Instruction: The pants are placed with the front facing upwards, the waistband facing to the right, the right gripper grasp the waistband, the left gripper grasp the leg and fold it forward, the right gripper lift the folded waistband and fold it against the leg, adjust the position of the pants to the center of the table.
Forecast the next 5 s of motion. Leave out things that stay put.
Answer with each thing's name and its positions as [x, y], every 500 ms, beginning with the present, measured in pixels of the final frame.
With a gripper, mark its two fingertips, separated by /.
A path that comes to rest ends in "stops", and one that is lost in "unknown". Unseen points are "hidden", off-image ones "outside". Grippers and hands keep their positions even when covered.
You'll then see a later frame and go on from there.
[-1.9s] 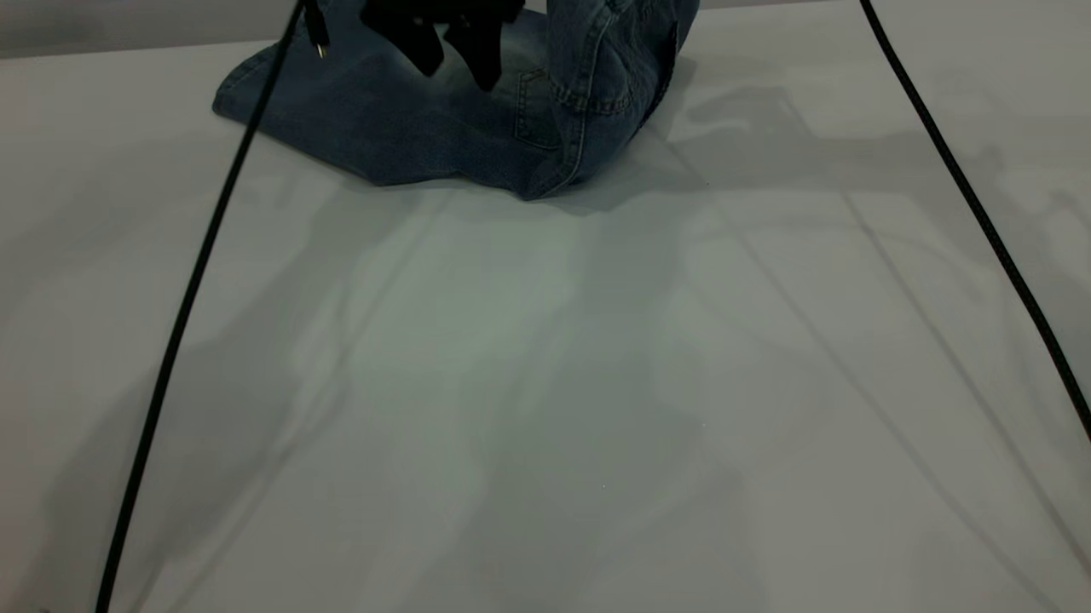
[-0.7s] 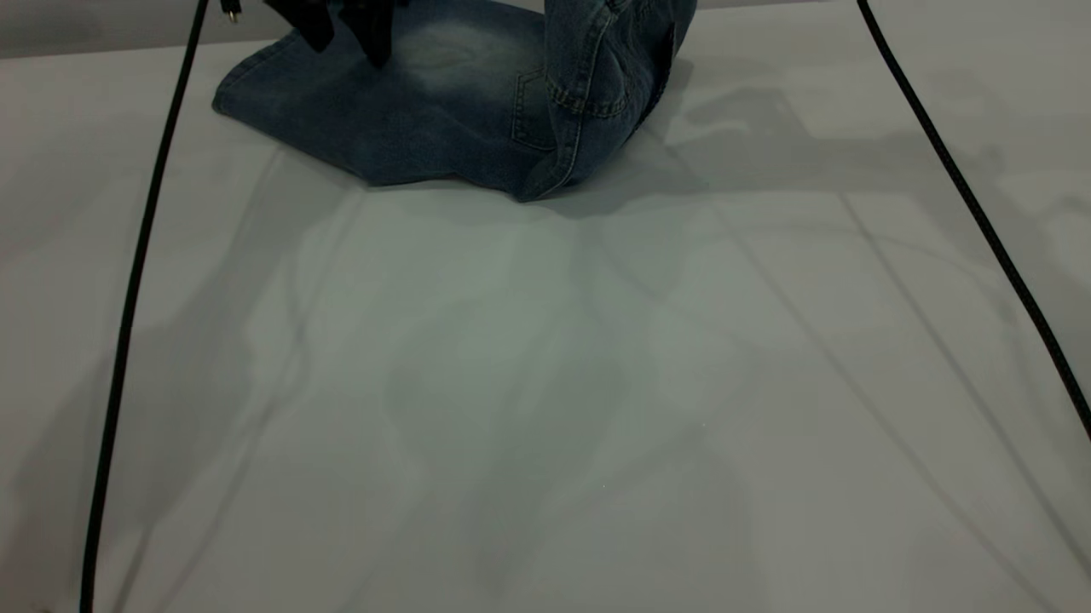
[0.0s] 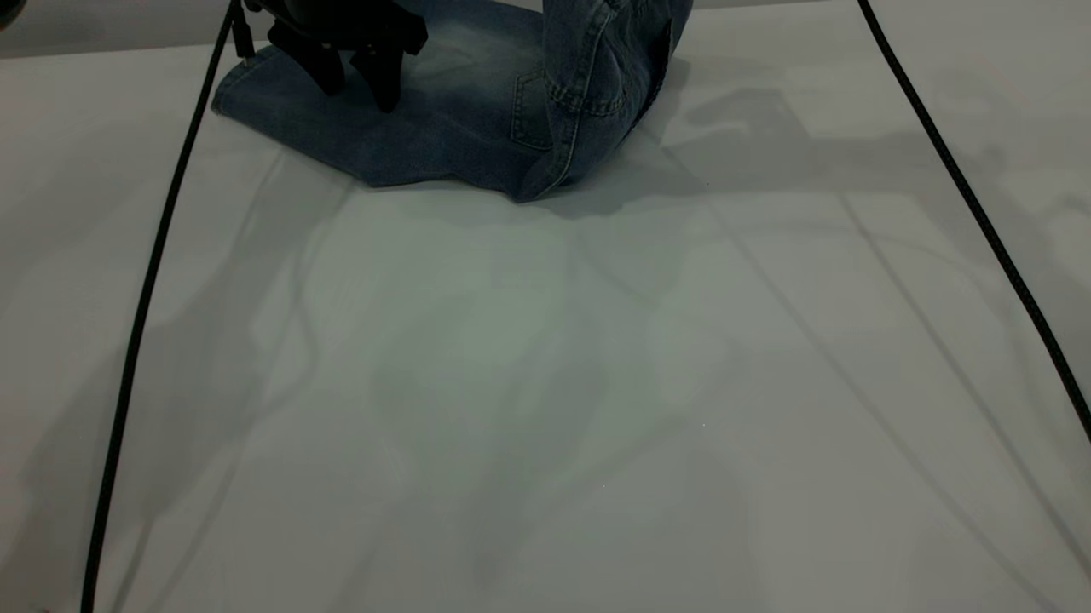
blue denim pants: [477, 89] [482, 87] [494, 87] [507, 88] [506, 88] [483, 87] [480, 87] [477, 87] [474, 87] [468, 87] [463, 90]
robot's left gripper: [335, 107]/[379, 121] [360, 119]/[405, 130] [400, 121]/[443, 133] [418, 120]/[461, 133] [429, 121]/[471, 135] [429, 120]/[472, 135] [428, 122]/[471, 136] [373, 45]/[417, 66] outside outside outside

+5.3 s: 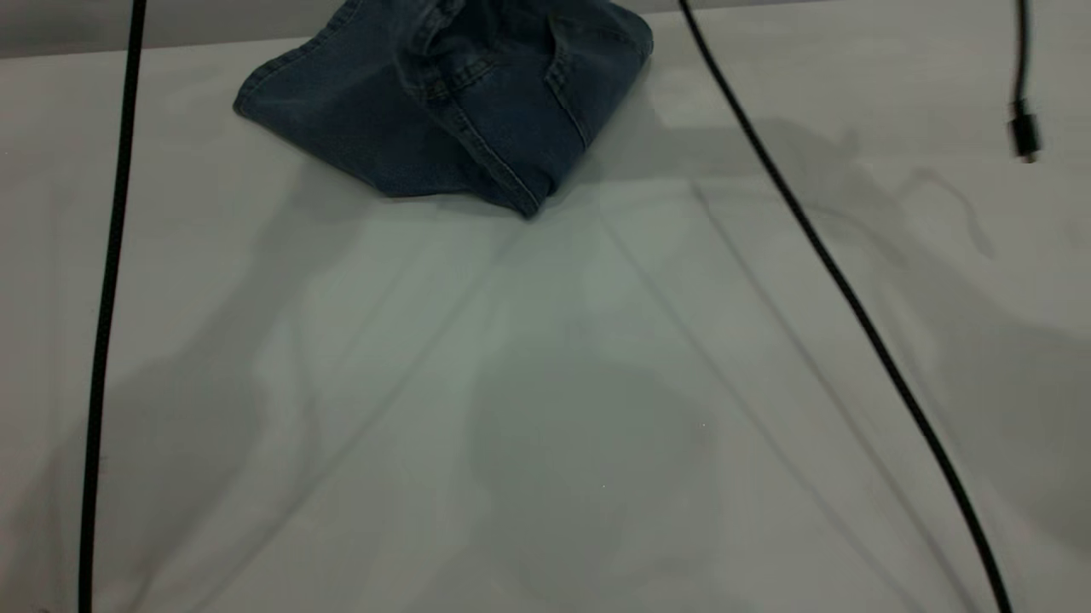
blue denim pants: [460, 92] [452, 92] [447, 92] [442, 93] [443, 92] [443, 92] [443, 92] [443, 92] [448, 96] [492, 109] [528, 119]
robot's left gripper: outside outside outside outside outside outside outside [445, 71]/[487, 85] [441, 114]/[482, 128] [510, 132]/[552, 144] [580, 127]/[625, 141]
robot's right gripper: outside outside outside/[415, 7] outside/[449, 25] outside/[611, 3] outside outside outside stops

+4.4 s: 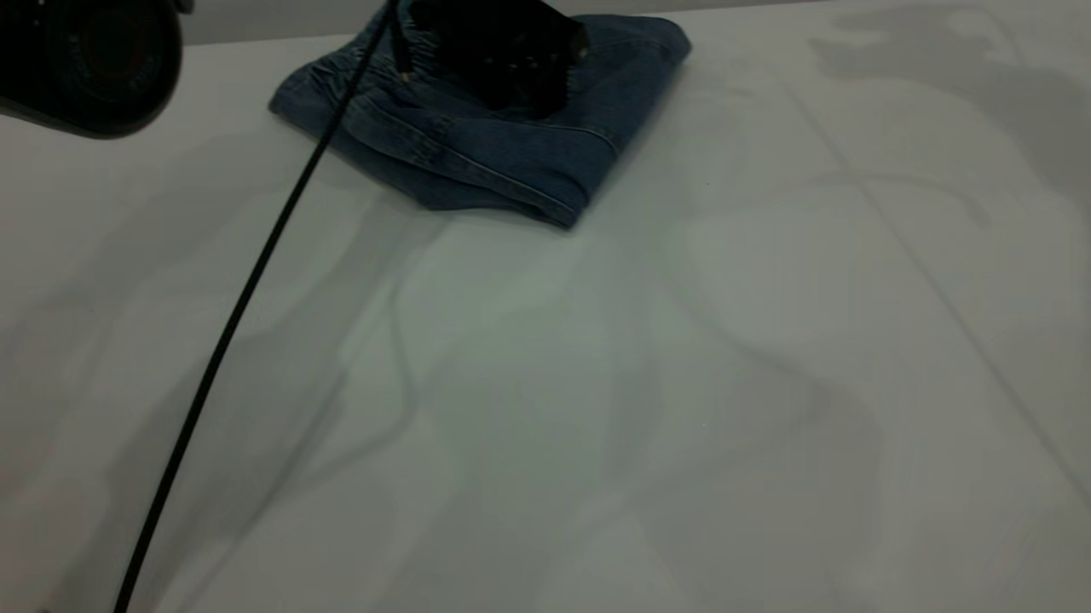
blue denim pants: [488, 107] [523, 117] [559, 128] [557, 128] [556, 128] [551, 130] [552, 132] [563, 138] [574, 141] [602, 158] [619, 165]
robot's left gripper: [500, 130]/[541, 141] [578, 136]/[621, 150] [525, 80]/[570, 101] [488, 22]/[534, 45] [475, 96]/[519, 117] [474, 98]/[521, 115] [465, 96]/[512, 114] [459, 152]/[505, 170] [507, 166]/[556, 177] [559, 206]/[610, 219] [592, 212]/[644, 228]

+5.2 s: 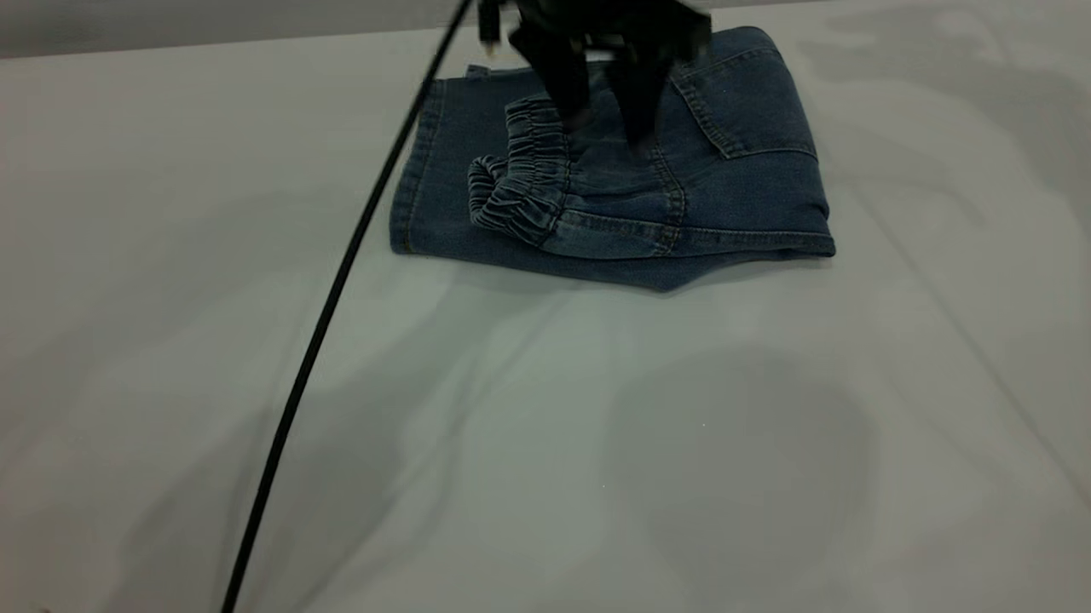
robot's left gripper: [568, 141]/[619, 161] outside outside outside outside outside outside outside outside outside outside

